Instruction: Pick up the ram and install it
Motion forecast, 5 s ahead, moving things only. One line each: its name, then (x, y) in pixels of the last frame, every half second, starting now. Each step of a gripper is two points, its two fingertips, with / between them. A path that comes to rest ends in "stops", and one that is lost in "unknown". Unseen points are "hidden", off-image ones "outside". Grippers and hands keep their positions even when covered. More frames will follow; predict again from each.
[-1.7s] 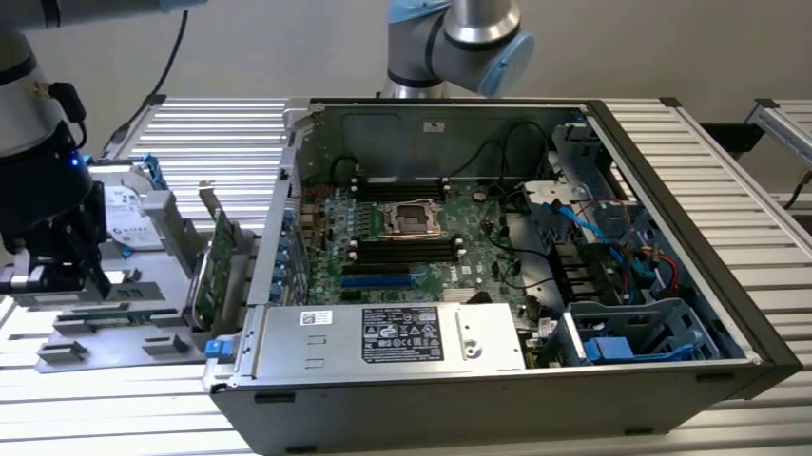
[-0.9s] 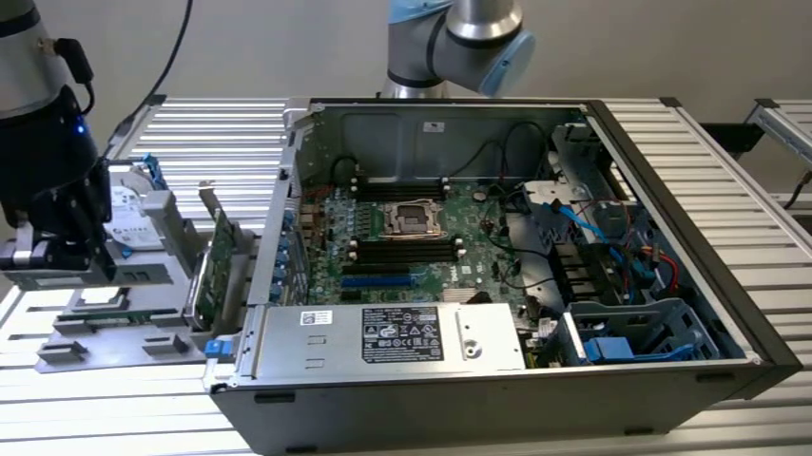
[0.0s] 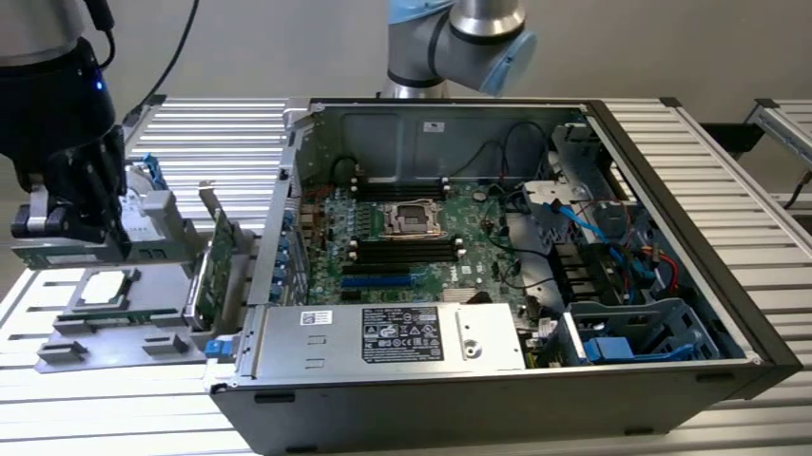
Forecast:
green RAM stick: (103, 255) (121, 245) (139, 235) (160, 229) (184, 223) (212, 217) (237, 213) (260, 207) (281, 199) (302, 191) (314, 179)
gripper: (116, 254)/(115, 258) (131, 243)/(130, 247) (151, 234)/(150, 238) (175, 227)/(174, 231) (200, 222)/(200, 225) (227, 217)/(227, 220) (254, 213)/(253, 216) (278, 208)/(278, 210) (300, 201)/(300, 204) (314, 191)/(314, 194) (325, 178)/(326, 181)

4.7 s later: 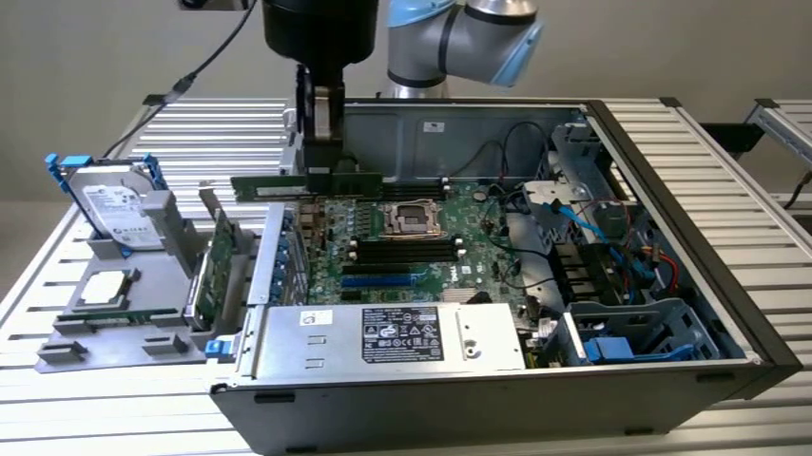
green RAM stick: (307, 186) (318, 175) (333, 165) (350, 159) (373, 156) (391, 154) (401, 154) (411, 154) (417, 154) stops
gripper: (319, 186)/(319, 188) (329, 173)/(330, 176) (341, 162)/(341, 164) (360, 156)/(360, 158) (382, 153)/(383, 155) (404, 150)/(405, 153) (418, 148)/(419, 150) (424, 149)/(424, 151) (425, 153)/(425, 155) stops

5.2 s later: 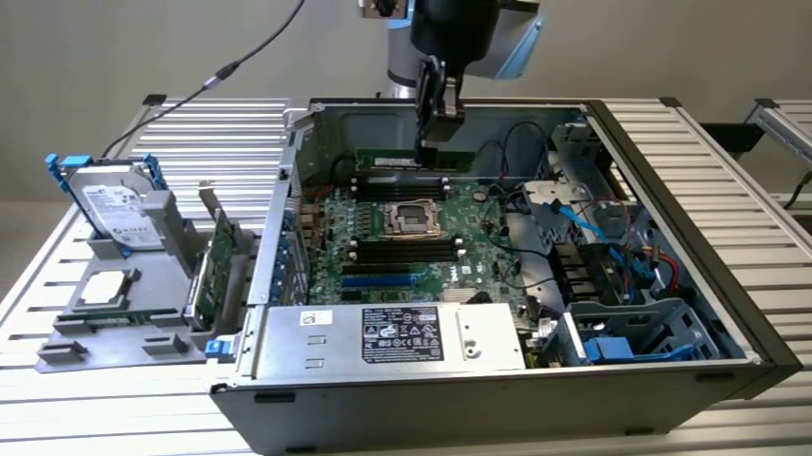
green RAM stick: (415, 160) (415, 160) (416, 158) (418, 158) (419, 158) (419, 158) (418, 160) (418, 164) (418, 168) (416, 177) (414, 187)
gripper: (422, 159)/(423, 161) (422, 159)/(422, 161) (422, 157)/(423, 159) (425, 156)/(425, 158) (425, 156)/(425, 158) (425, 156)/(425, 158) (425, 156)/(425, 158) (425, 156)/(425, 158) (424, 164)/(425, 166) (424, 177)/(424, 179) (424, 188)/(425, 190)

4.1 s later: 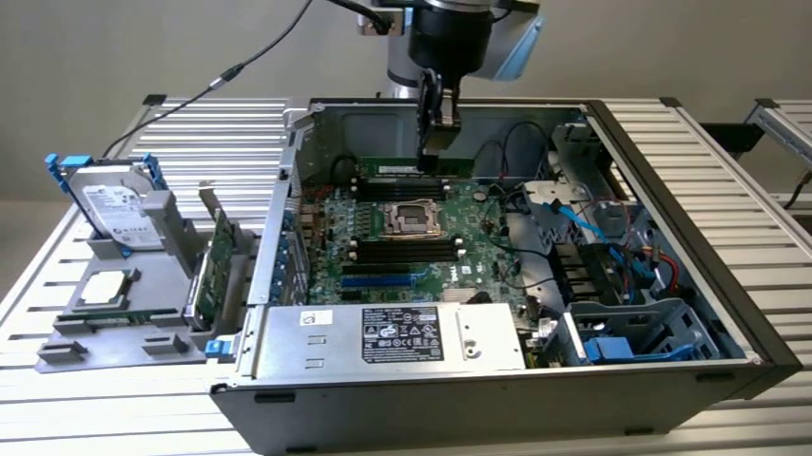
green RAM stick: (417, 168) (415, 179) (413, 189) (411, 199) (409, 206) (406, 212) (407, 215) (407, 219) (407, 224) (407, 230) (407, 234)
gripper: (424, 167)/(425, 169) (424, 179)/(424, 181) (424, 190)/(424, 192) (420, 198)/(421, 200) (415, 205)/(415, 207) (412, 210)/(412, 212) (412, 215)/(412, 217) (414, 219)/(414, 221) (415, 223)/(415, 225) (415, 227)/(415, 229) (414, 233)/(415, 235)

